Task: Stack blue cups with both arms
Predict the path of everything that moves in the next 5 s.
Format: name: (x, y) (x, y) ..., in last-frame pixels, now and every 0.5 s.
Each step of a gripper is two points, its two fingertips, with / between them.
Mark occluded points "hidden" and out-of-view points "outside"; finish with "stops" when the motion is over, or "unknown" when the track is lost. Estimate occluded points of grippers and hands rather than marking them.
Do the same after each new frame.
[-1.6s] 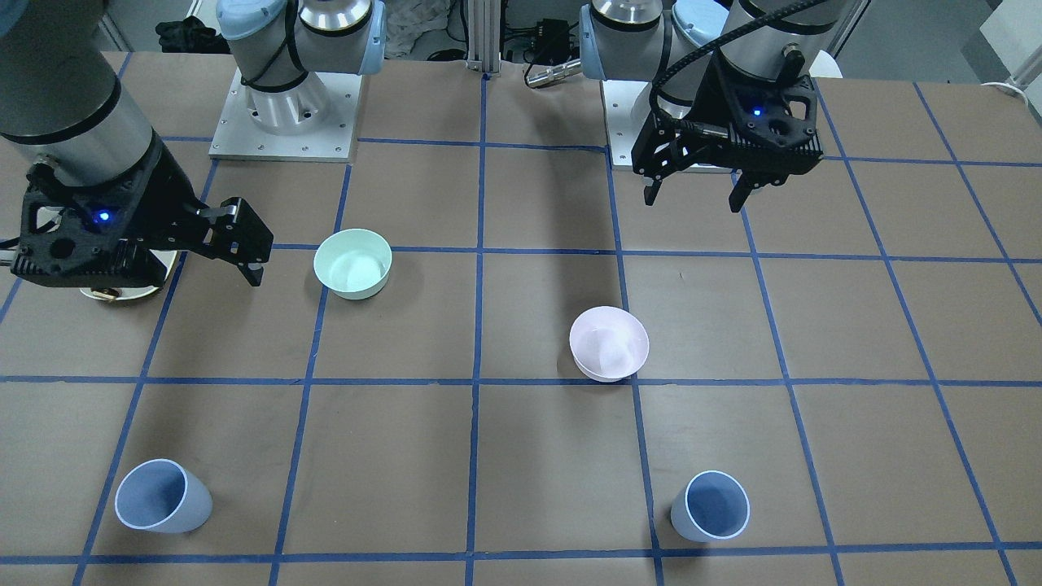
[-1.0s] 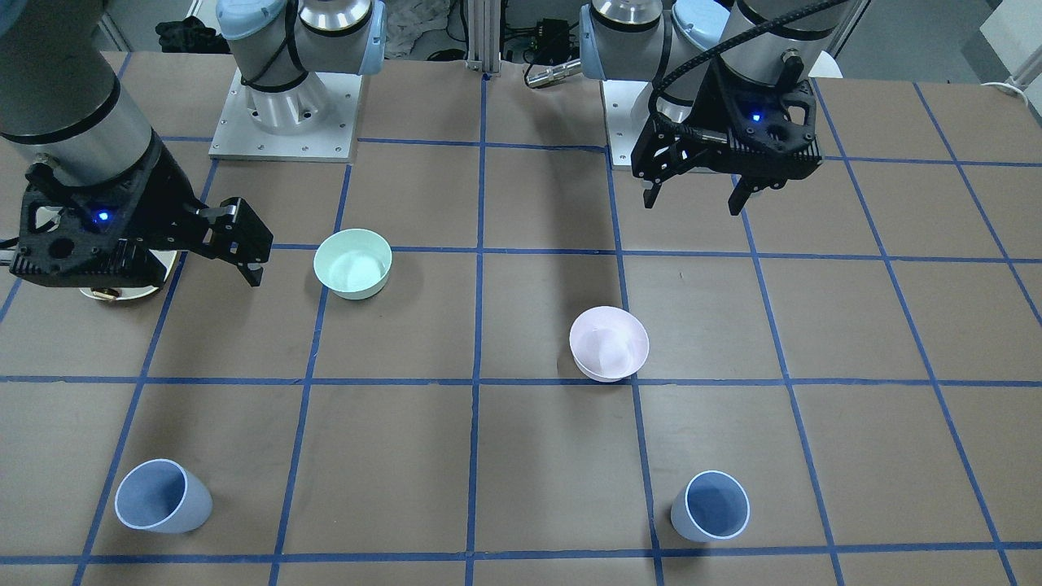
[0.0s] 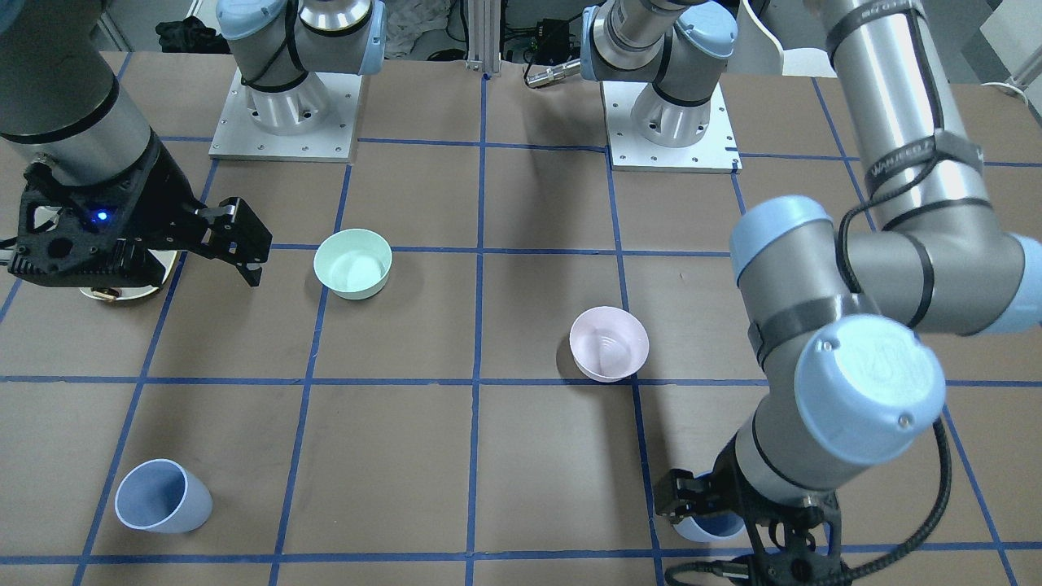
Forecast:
blue cup: (710, 506) (710, 506) (701, 507) (660, 502) (575, 459) (491, 416) (477, 411) stops
robot's left gripper: (757, 510)/(676, 508) (735, 526)/(666, 527) (695, 513)/(671, 513) (632, 498)/(629, 497) (474, 430)/(470, 429) (460, 412)/(456, 412) (502, 366)/(446, 365) (623, 241)/(545, 235) (705, 223)/(626, 215) (719, 224)/(640, 219) (719, 221)/(641, 216)
robot's right gripper: (254, 279)/(166, 279) (254, 279)/(166, 279) (254, 279)/(166, 279) (254, 279)/(166, 279) (253, 279)/(165, 279) (250, 279)/(162, 278) (249, 279)/(161, 278) (180, 325)/(92, 319) (86, 468)/(2, 459) (113, 501)/(40, 495) (145, 491)/(80, 487)

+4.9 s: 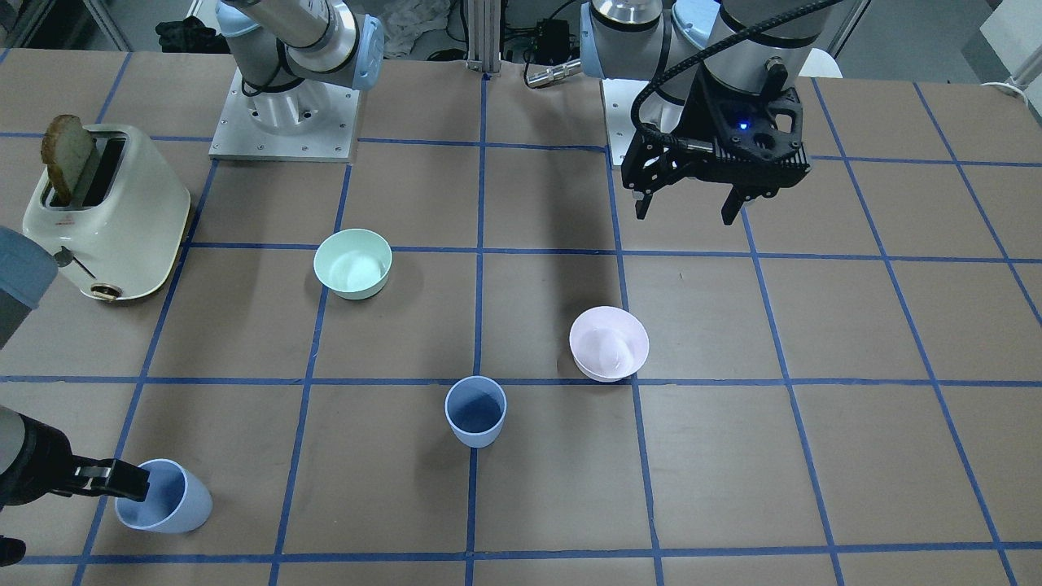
blue cup: (163, 496) (165, 494) (168, 492) (226, 460) (330, 429) (432, 401) (479, 391) (477, 394) stops
robot's right gripper: (140, 492)/(73, 488) (161, 486)/(113, 483) (136, 487)/(133, 487) (182, 459)/(178, 459) (337, 413)/(334, 413) (433, 380)/(429, 380) (446, 379)/(443, 379) (444, 382)/(441, 381) (449, 385)/(436, 384) (442, 393)/(395, 390) (320, 373)/(248, 372)

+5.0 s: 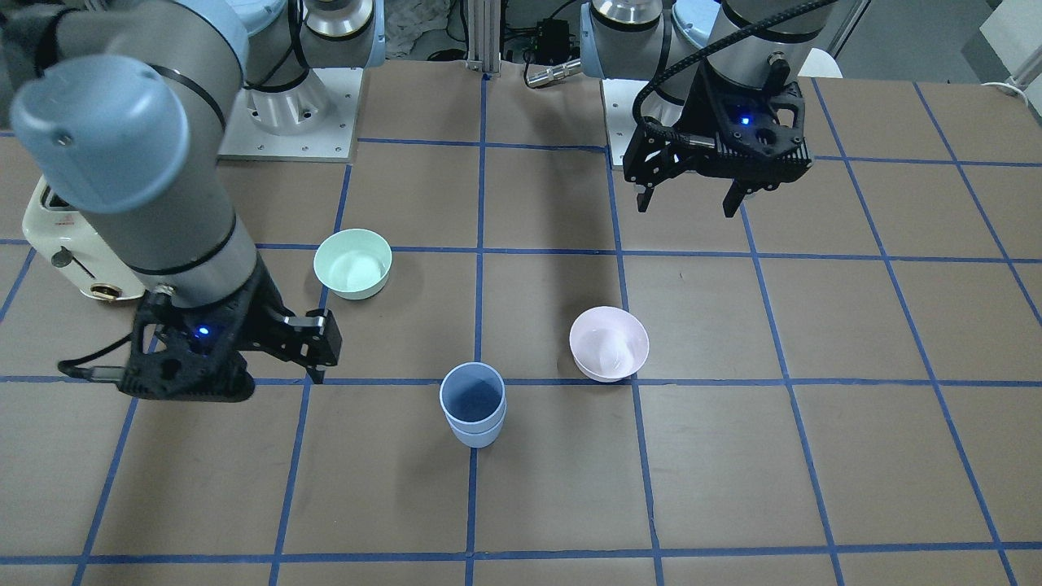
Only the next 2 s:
robot's right gripper: (320, 373)/(248, 372) (259, 263)/(163, 266) (263, 239)/(169, 245) (264, 229)/(172, 235) (258, 228)/(166, 234)

